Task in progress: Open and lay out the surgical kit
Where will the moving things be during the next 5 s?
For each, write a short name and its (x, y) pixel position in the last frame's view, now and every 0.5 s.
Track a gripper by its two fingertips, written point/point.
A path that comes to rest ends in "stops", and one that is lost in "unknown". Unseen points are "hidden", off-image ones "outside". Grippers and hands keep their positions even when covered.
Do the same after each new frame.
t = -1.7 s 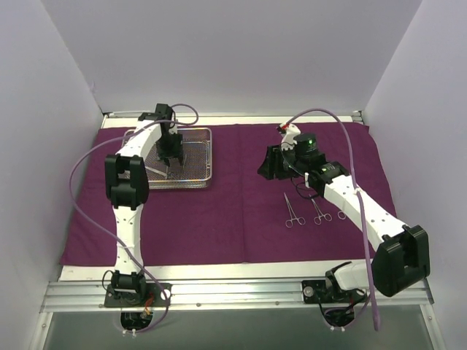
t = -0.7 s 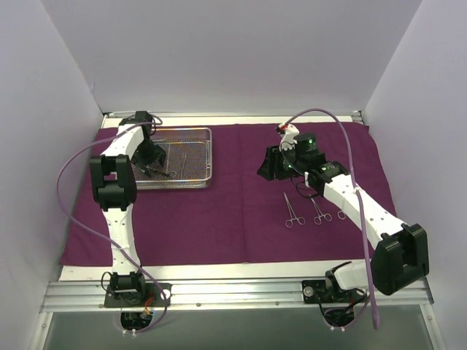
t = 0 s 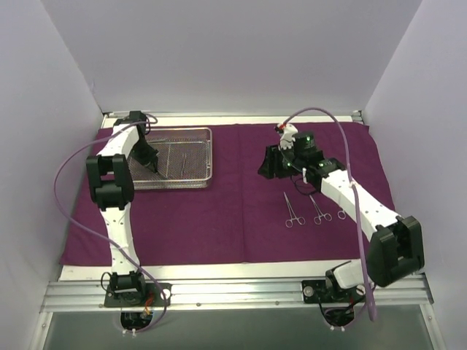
steel surgical scissors: (158, 172) (172, 165) (186, 158) (229, 184) (272, 210) (273, 211) (273, 211) (273, 211) (272, 209) (266, 207) (263, 206)
left gripper: (155, 172)/(157, 171) (169, 160)/(171, 159) (183, 149)/(185, 147) (212, 167)/(215, 166) (241, 186)/(246, 185) (212, 188)/(223, 188) (175, 180)/(188, 178) (167, 182)/(181, 179) stops
right gripper: (258, 172)/(268, 178) (244, 167)/(254, 171) (230, 162)/(240, 163) (264, 164)/(276, 169) (298, 165)/(312, 175) (272, 183)/(284, 192) (270, 199)/(282, 207) (268, 209)/(278, 213) (270, 210)/(273, 212) (267, 206)/(273, 209) (266, 203)/(276, 206)

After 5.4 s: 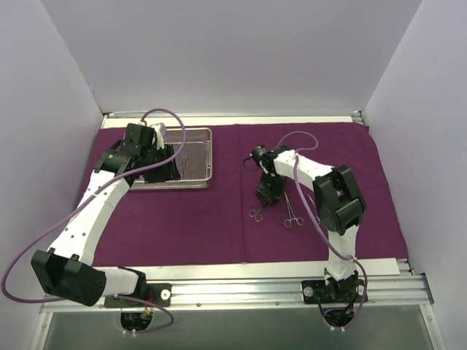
steel surgical scissors: (263, 206) (261, 206) (266, 207) (271, 209) (274, 214) stops
slim steel tweezers: (183, 165) (183, 165) (183, 165) (183, 165) (183, 165) (183, 165) (183, 165) (186, 161) (191, 155) (210, 156) (220, 157)
left gripper: (165, 181)/(180, 178) (163, 180)/(178, 177) (162, 180)/(178, 177) (163, 180)/(179, 177) (164, 180)/(180, 176) (165, 167)/(180, 166) (169, 160)/(183, 160) (178, 156)/(188, 156) (188, 153)/(193, 151) (209, 155)/(211, 153) (219, 156)/(221, 153)
right gripper: (261, 202)/(269, 204) (260, 203)/(264, 205) (266, 205)/(268, 205) (270, 208)/(273, 208) (273, 212)/(276, 212) (260, 188)/(273, 188) (256, 181)/(273, 180) (252, 178)/(267, 178) (243, 169)/(255, 170) (221, 164)/(227, 168) (218, 158)/(220, 161)

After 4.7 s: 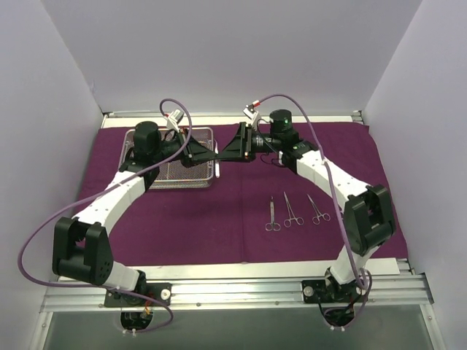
slim steel tweezers: (217, 160) (223, 155) (240, 177) (257, 212) stops
left gripper: (216, 157)/(217, 155) (222, 154)/(224, 152) (182, 159)/(199, 148) (160, 172)/(182, 165) (153, 165)/(176, 161) (149, 154)/(170, 153) (151, 148)/(168, 148) (154, 143)/(167, 143) (146, 143)/(157, 142) (128, 145)/(138, 142) (117, 148)/(128, 144)
right gripper: (217, 156)/(219, 159) (220, 159)/(221, 162) (239, 181)/(241, 183) (256, 217)/(259, 218) (253, 214)/(262, 215) (247, 203)/(262, 204) (253, 191)/(270, 192) (264, 180)/(279, 181) (253, 166)/(268, 169) (223, 152)/(239, 156) (202, 144)/(219, 149)

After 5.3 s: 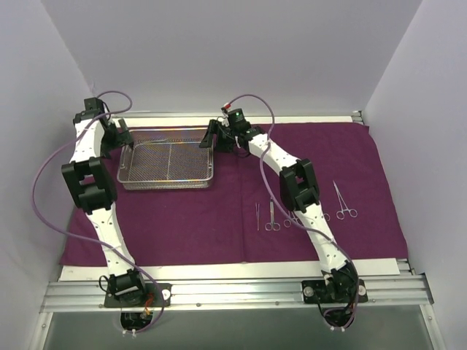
broad steel tweezers: (152, 141) (152, 141) (152, 139) (159, 151) (172, 176) (175, 180) stops
left gripper: (118, 152)/(133, 147) (126, 156)/(130, 155) (124, 152)/(127, 150) (122, 146)/(125, 145) (134, 148)/(139, 146) (151, 144)/(161, 142) (169, 143)/(183, 142) (172, 167)/(186, 166) (174, 181)/(186, 180) (175, 182)/(183, 182) (175, 183)/(178, 182)
right gripper: (200, 147)/(216, 150) (204, 147)/(211, 149) (204, 141)/(210, 143) (205, 139)/(210, 141) (207, 141)/(212, 144) (208, 143)/(214, 146) (209, 145)/(215, 147) (210, 149)/(216, 151) stops

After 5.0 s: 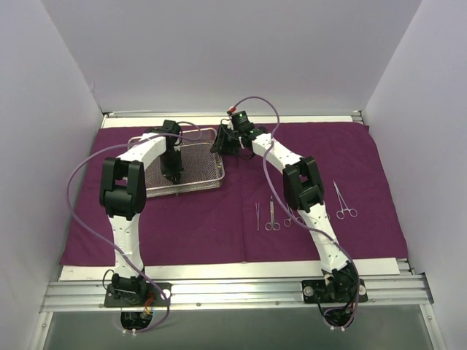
broad steel tweezers: (177, 183) (177, 169) (178, 150) (205, 159) (240, 176) (247, 178) (249, 179) (248, 178) (245, 173) (243, 175) (238, 188)
left gripper: (175, 183)/(178, 182) (177, 169)/(179, 168) (177, 150)/(179, 149) (204, 159)/(207, 157) (240, 177)/(243, 174) (247, 179)/(250, 177) (248, 181)/(254, 180) (247, 186)/(254, 185) (242, 196)/(249, 195) (240, 203)/(245, 201) (239, 214)/(243, 213)
right gripper: (211, 151)/(216, 152) (211, 151)/(217, 152) (214, 142)/(229, 146) (234, 142)/(250, 147) (255, 158)/(268, 165) (254, 162)/(264, 169) (252, 166)/(258, 170) (250, 167)/(253, 169) (247, 164)/(249, 166) (251, 174)/(254, 177) (254, 196)/(260, 202)

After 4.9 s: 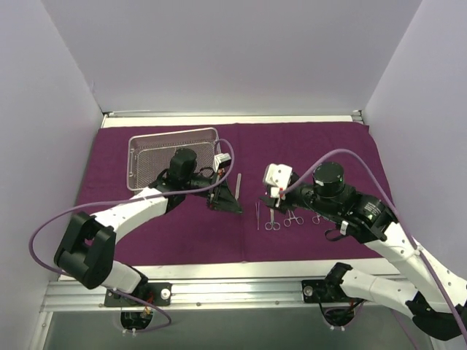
broad steel tweezers: (238, 187) hidden hidden (246, 193) hidden hidden (248, 203) (248, 210) (250, 215) stops
left gripper: (239, 213)/(243, 211) (239, 217)/(243, 215) (240, 217)/(244, 214) (239, 214)/(242, 208) (228, 196)/(229, 182) (207, 168)/(217, 158) (197, 181)/(212, 172) (195, 185)/(211, 177) (193, 185)/(209, 177) (179, 184)/(197, 175) (147, 178)/(169, 169)
right gripper: (260, 198)/(266, 204) (242, 188)/(246, 194) (242, 188)/(245, 193) (243, 192)/(246, 195) (246, 198)/(249, 201) (248, 199)/(251, 201) (246, 207)/(249, 208) (246, 215)/(249, 215) (247, 220)/(251, 221) (246, 217)/(254, 218) (243, 203)/(256, 204)

